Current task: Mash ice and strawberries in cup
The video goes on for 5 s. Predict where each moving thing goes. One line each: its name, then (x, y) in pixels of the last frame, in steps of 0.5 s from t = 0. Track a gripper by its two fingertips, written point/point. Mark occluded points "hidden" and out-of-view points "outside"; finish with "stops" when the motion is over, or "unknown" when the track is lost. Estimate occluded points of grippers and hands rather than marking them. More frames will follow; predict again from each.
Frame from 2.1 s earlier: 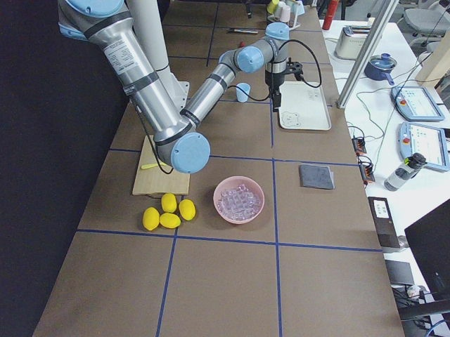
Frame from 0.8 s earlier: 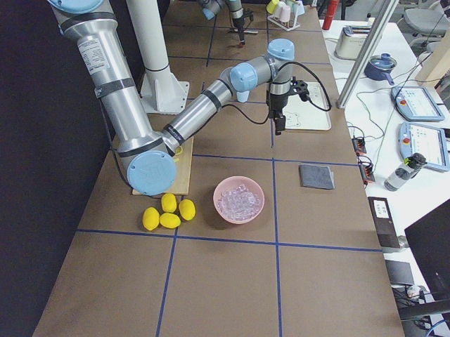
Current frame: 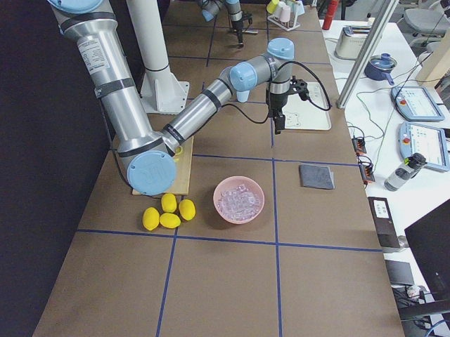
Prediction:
robot's left gripper: (240, 40)/(241, 46) (241, 41)/(241, 46) (241, 42)/(241, 46) (241, 43)/(241, 45) (240, 40)/(241, 42) (247, 42)/(248, 44) (245, 58)/(247, 61) (247, 73)/(249, 75) (245, 78)/(247, 81) stops
robot's right gripper: (272, 118)/(277, 133) (271, 116)/(276, 132) (270, 116)/(276, 131) (270, 115)/(275, 131) (266, 117)/(271, 133) (264, 134)/(270, 152) (257, 165)/(263, 186) (248, 188)/(253, 211) (246, 193)/(249, 217) stops

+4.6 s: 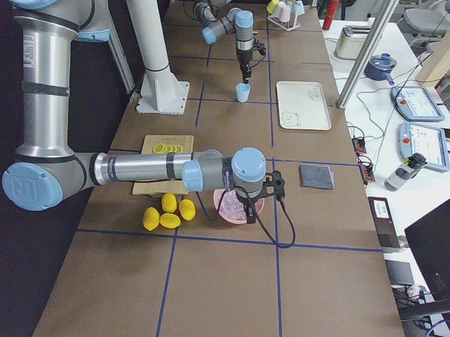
robot's left gripper: (244, 80)/(246, 83) (243, 78)/(246, 83) (244, 74)/(249, 82) (252, 64)/(255, 72) (263, 46)/(264, 54) (264, 27)/(263, 34) (256, 15)/(254, 22) (253, 15)/(253, 21) (251, 21)/(251, 28) (249, 25)/(249, 32) (249, 27)/(248, 33)
robot's right gripper: (246, 192)/(250, 217) (246, 193)/(250, 217) (245, 199)/(250, 223) (243, 207)/(249, 232) (242, 213)/(247, 238) stops

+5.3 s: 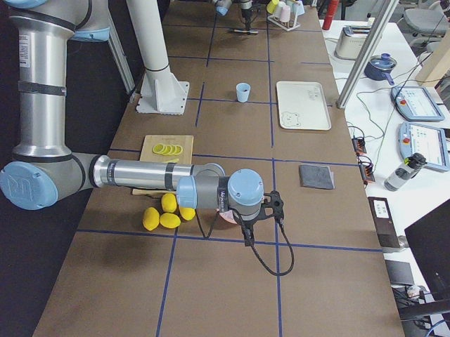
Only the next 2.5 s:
metal muddler with black tip: (243, 31) (243, 31) (243, 31) (247, 27) (255, 19) (263, 12)
robot's left gripper: (248, 27)/(247, 34) (247, 29)/(247, 35) (247, 31)/(247, 34) (251, 27)/(250, 28) (262, 15)/(261, 17) (274, 7)/(272, 8)
robot's right gripper: (244, 212)/(248, 238) (244, 212)/(248, 238) (244, 212)/(248, 238) (246, 210)/(250, 236) (248, 204)/(253, 229) (247, 203)/(252, 228)

